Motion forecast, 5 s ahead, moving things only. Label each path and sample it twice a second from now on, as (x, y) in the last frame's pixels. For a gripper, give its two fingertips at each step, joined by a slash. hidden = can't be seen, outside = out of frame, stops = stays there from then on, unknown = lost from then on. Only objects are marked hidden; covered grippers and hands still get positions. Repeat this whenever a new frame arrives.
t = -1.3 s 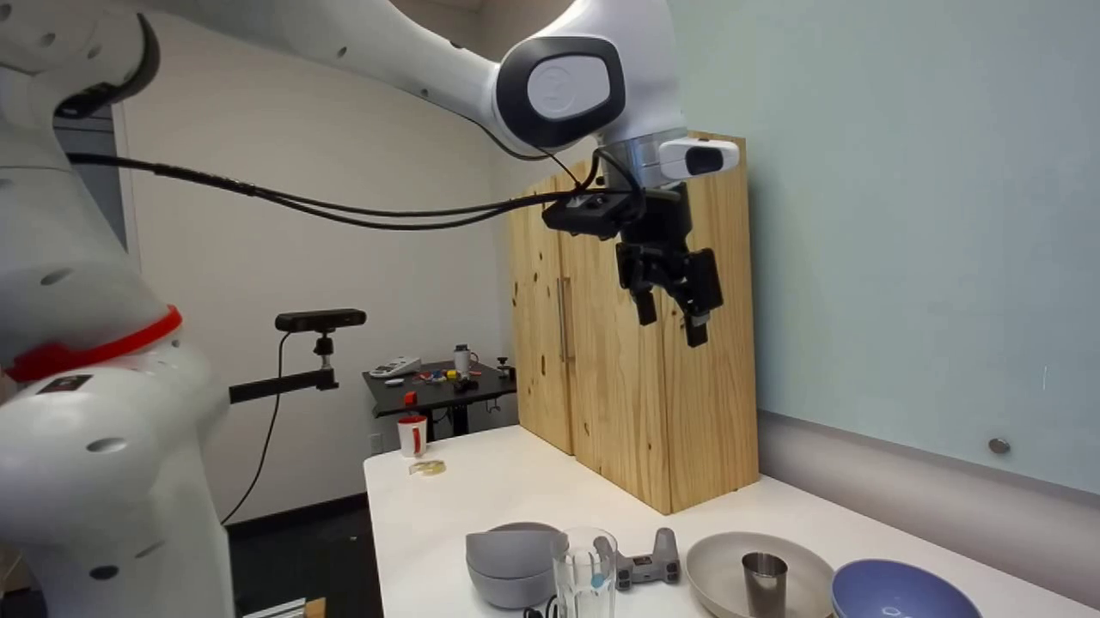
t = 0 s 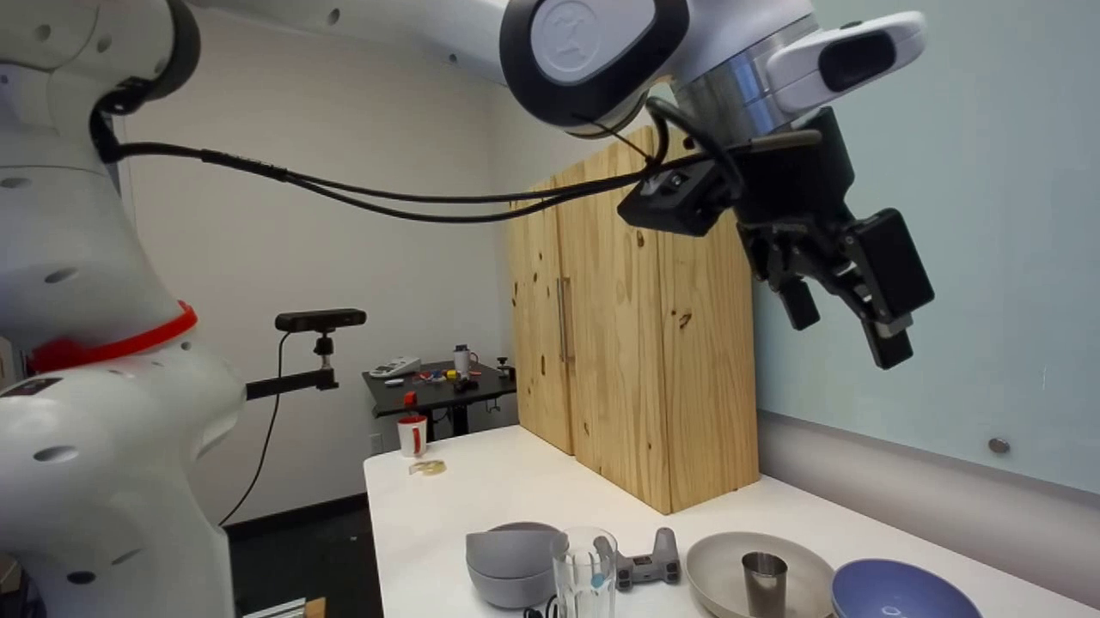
gripper: (900, 361)/(814, 329) (913, 457)/(830, 392) (1022, 527)/(912, 449) (970, 536)/(917, 470) (894, 580)/(882, 511) outside/(877, 544) outside outside outside outside outside

